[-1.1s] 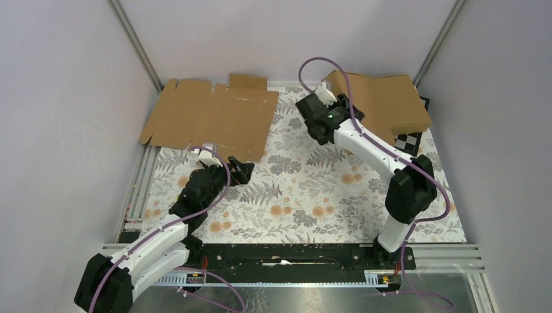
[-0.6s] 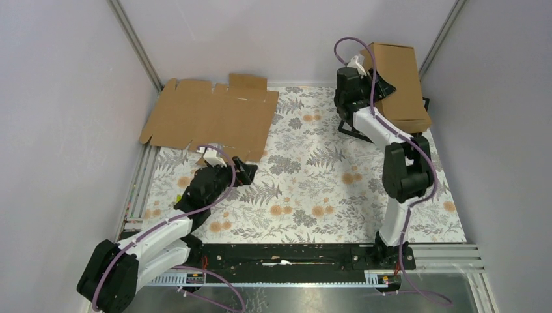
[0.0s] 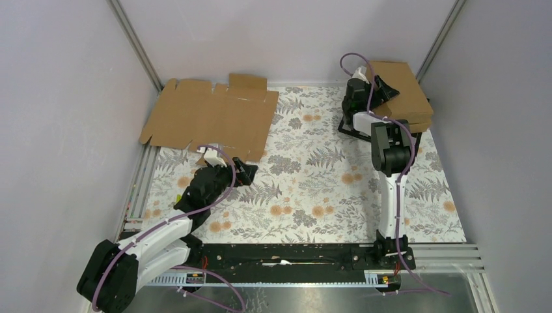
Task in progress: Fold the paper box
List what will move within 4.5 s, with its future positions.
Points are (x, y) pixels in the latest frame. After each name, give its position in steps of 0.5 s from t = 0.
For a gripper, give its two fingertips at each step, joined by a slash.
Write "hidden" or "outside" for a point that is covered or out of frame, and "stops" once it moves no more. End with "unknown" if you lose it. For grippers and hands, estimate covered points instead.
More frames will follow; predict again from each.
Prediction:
robot's left gripper: (237, 166)/(256, 165) (236, 166)/(255, 166) (236, 166)/(255, 166) (236, 166)/(255, 166) (237, 168)/(256, 168) (239, 169)/(258, 169) (226, 159)/(248, 161) (205, 154)/(231, 153) (185, 156)/(208, 151) (190, 152)/(213, 149)
robot's right gripper: (387, 100)/(399, 92) (383, 98)/(404, 93) (376, 98)/(396, 91) (379, 100)/(395, 89) (340, 111)/(354, 97) (332, 128)/(357, 122) (368, 144)/(392, 149) (364, 160)/(387, 164) (364, 153)/(388, 157) (364, 153)/(388, 157)

